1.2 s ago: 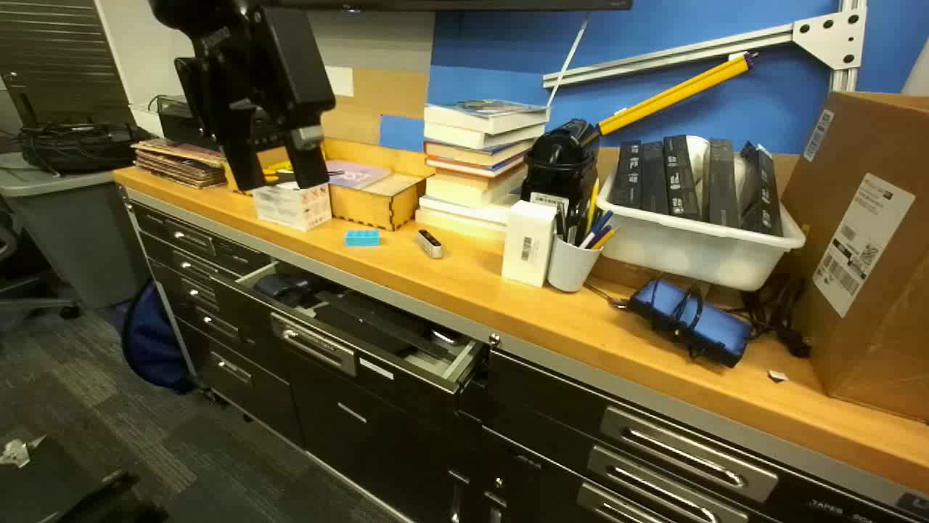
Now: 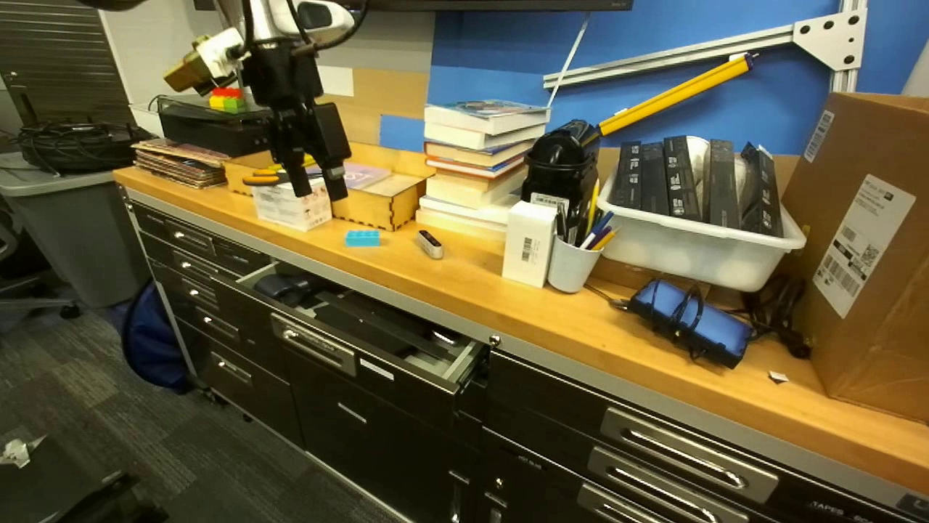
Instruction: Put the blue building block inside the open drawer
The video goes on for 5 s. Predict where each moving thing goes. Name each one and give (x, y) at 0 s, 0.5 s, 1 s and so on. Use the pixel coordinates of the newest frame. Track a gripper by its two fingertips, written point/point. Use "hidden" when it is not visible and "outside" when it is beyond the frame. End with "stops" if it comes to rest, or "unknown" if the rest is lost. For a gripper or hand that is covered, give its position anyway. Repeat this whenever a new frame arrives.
blue building block: (363, 238) (363, 238) (363, 238) (361, 246) (360, 254) (357, 265) (352, 290) (346, 315) (349, 326) stops
gripper: (341, 199)/(308, 196) (339, 222)/(317, 211) (345, 230)/(332, 214) (365, 243)/(357, 229) (374, 245)/(371, 239) (367, 280)/(365, 274) (355, 326)/(356, 317) (355, 325)/(356, 316) (355, 327)/(358, 312) (345, 340)/(351, 317) (331, 358)/(322, 333)

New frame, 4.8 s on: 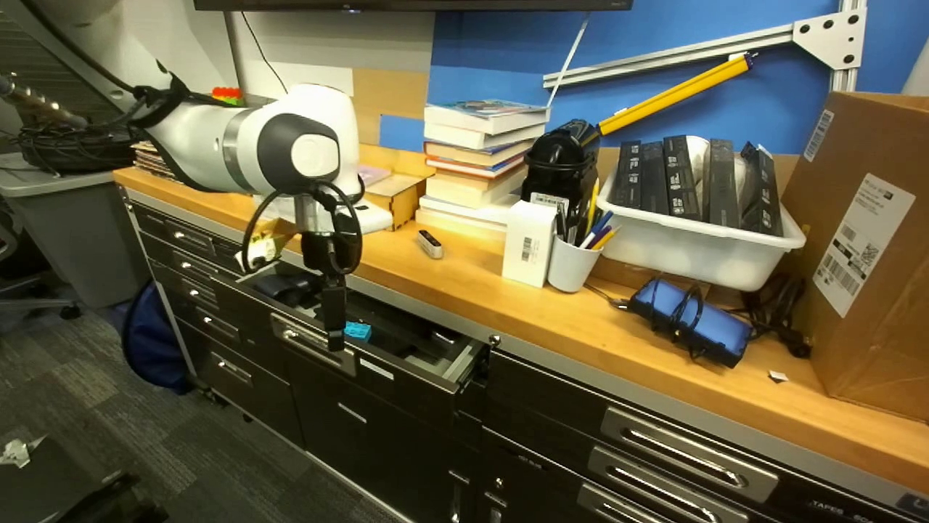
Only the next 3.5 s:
blue building block: (353, 330) (353, 330) (353, 330) (358, 325) (370, 316) (376, 311) hidden hidden
black drawer with metal handle: (357, 336) (357, 336) (357, 336) (361, 334) (370, 330) (376, 328) stops
gripper: (337, 349)/(335, 323) (319, 372)/(305, 349) (318, 376)/(303, 353) (321, 377)/(311, 362) (327, 347)/(327, 346) (349, 330)/(349, 329) (349, 336)/(349, 331) (313, 333)/(305, 315)

